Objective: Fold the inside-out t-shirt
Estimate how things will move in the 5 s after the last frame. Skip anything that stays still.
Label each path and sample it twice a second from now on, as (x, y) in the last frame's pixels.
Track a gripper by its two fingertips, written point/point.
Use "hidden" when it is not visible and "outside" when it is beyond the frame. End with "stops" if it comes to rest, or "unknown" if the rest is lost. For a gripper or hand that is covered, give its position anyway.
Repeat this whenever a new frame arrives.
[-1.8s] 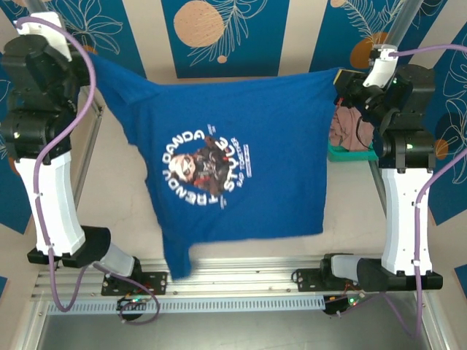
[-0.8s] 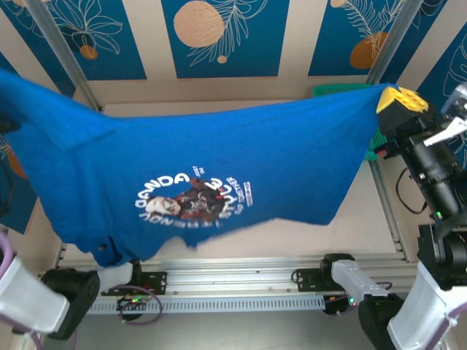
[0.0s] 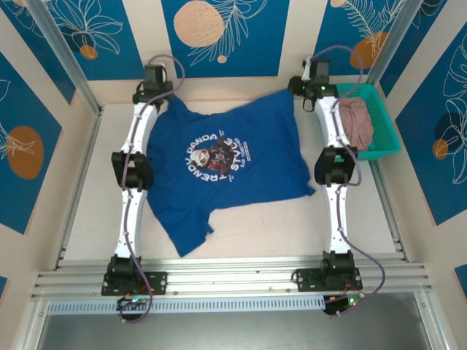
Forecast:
blue t-shirt: (219, 163) (218, 162) (218, 161) (217, 160) (218, 159) (221, 155) (223, 152) (208, 151) (207, 170) (218, 180) (227, 178)
robot's left gripper: (157, 86)/(167, 85) (149, 100)/(169, 94) (166, 195)/(186, 190) (166, 225)/(186, 221) (171, 245)/(187, 244) (176, 247)/(177, 247) (167, 189)/(167, 189) (50, 86)/(50, 86) (14, 32)/(14, 32) (105, 33)/(105, 33) (74, 69)/(74, 69)
robot's right gripper: (292, 83)/(297, 84) (278, 123)/(289, 124) (304, 182)/(316, 187) (308, 185)/(317, 189) (311, 185)/(312, 185) (311, 181)/(311, 181) (311, 152)/(312, 153) (364, 98)/(364, 99) (385, 105)/(386, 105) (336, 77)/(337, 77) (347, 89)/(347, 89)

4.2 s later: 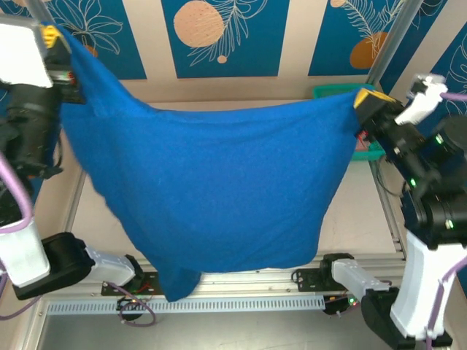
blue t-shirt: (212, 182) (221, 179) (231, 177) (235, 175) (220, 171) (214, 120) (196, 131) (209, 164) (221, 168) (218, 165) (218, 164)
robot's left gripper: (53, 26)/(53, 26) (116, 48)/(116, 48) (49, 79)/(49, 79) (84, 47)/(84, 47) (151, 78)/(151, 78) (156, 71)/(156, 71) (19, 59)/(19, 59) (90, 26)/(90, 26) (171, 86)/(182, 87) (162, 104)/(182, 100) (169, 186)/(188, 180)
robot's right gripper: (364, 90)/(365, 90) (333, 78)/(334, 78) (363, 100)/(364, 100) (352, 84)/(353, 84) (292, 84)/(292, 84) (288, 89)/(289, 89) (333, 84)/(333, 84) (336, 75)/(337, 75) (287, 87)/(292, 87) (271, 133)/(284, 132) (294, 177)/(306, 180)

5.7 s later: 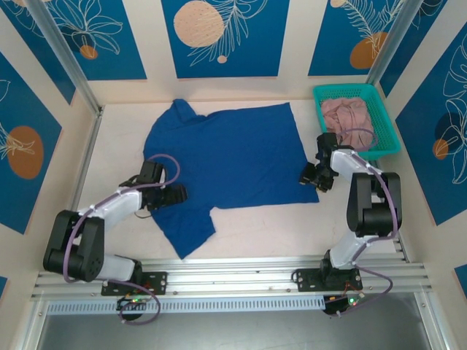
robot's left gripper: (162, 202)/(182, 196) (169, 202)/(190, 199) (173, 225)/(190, 223) (170, 254)/(183, 253) (177, 254)/(181, 254) (174, 246)/(174, 246) (147, 230)/(147, 230) (139, 210)/(139, 210) (152, 189)/(152, 189) (155, 180)/(155, 180) (157, 173)/(157, 173)
robot's right gripper: (303, 182)/(315, 187) (309, 196)/(321, 202) (315, 197)/(315, 197) (313, 192)/(314, 192) (313, 191)/(313, 192) (313, 192)/(313, 192) (320, 189)/(320, 190) (316, 186)/(316, 186) (312, 181)/(312, 181) (309, 177)/(309, 177) (306, 174)/(307, 174)

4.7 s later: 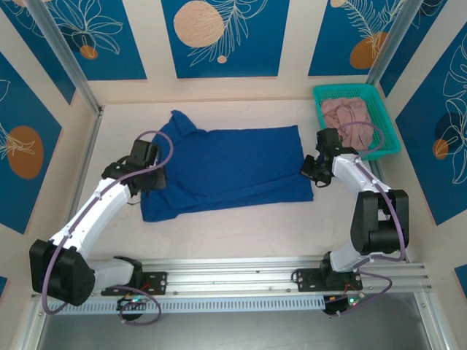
robot's left gripper: (156, 180)/(156, 180) (158, 170)/(158, 170) (158, 166)/(158, 166) (160, 159)/(173, 157) (166, 186)/(180, 181) (176, 189)/(185, 185) (158, 180)/(174, 174) (157, 202)/(163, 198) stops
robot's right gripper: (308, 174)/(308, 174) (307, 174)/(307, 174) (307, 171)/(307, 171) (299, 157)/(309, 161) (264, 171)/(277, 170) (264, 172)/(277, 172) (220, 187)/(230, 182) (180, 193)/(188, 183) (176, 192)/(180, 186) (185, 174)/(186, 173) (209, 158)/(216, 157)

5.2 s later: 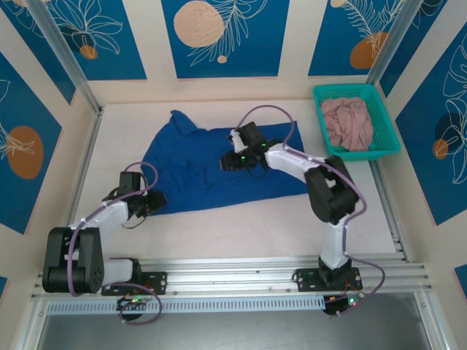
blue t-shirt: (223, 166) (223, 166) (226, 172) stops
robot's left gripper: (155, 206)/(163, 201) (154, 196)/(165, 189) (155, 201)/(166, 194) (151, 186)/(163, 180) (169, 161)/(178, 159) (176, 164)/(181, 163) (176, 162)/(177, 162) (169, 159)/(179, 157) (176, 140)/(186, 137) (179, 119)/(189, 115) (176, 133)/(186, 129)
robot's right gripper: (224, 165)/(232, 164) (287, 179)/(295, 182) (300, 195)/(306, 199) (273, 184)/(282, 187) (205, 178)/(213, 179) (208, 174)/(212, 175) (213, 172)/(214, 172) (215, 165)/(221, 166) (259, 152)/(268, 154) (264, 152)/(273, 154) (273, 165)/(282, 167)

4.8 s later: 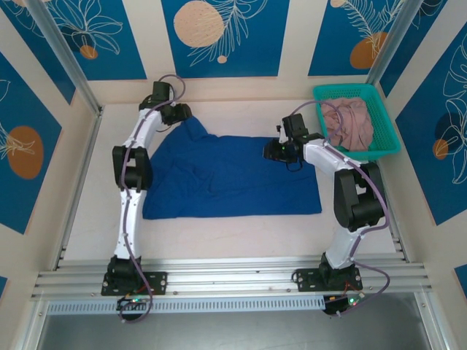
blue t-shirt: (229, 174) (229, 174) (228, 184) (228, 190) stops
robot's left gripper: (179, 118)/(189, 115) (174, 146)/(185, 142) (170, 205)/(180, 200) (164, 188)/(176, 183) (167, 133)/(178, 128) (175, 132)/(186, 127) (177, 133)/(187, 128) (177, 133)/(188, 128) (177, 133)/(188, 128) (177, 133)/(188, 128) (181, 128)/(189, 124)
robot's right gripper: (267, 154)/(276, 155) (287, 184)/(296, 187) (291, 201)/(298, 206) (286, 193)/(295, 198) (297, 146)/(309, 152) (302, 144)/(313, 148) (302, 141)/(312, 145) (296, 145)/(308, 146) (298, 150)/(307, 152) (300, 151)/(303, 151) (300, 151)/(303, 151)

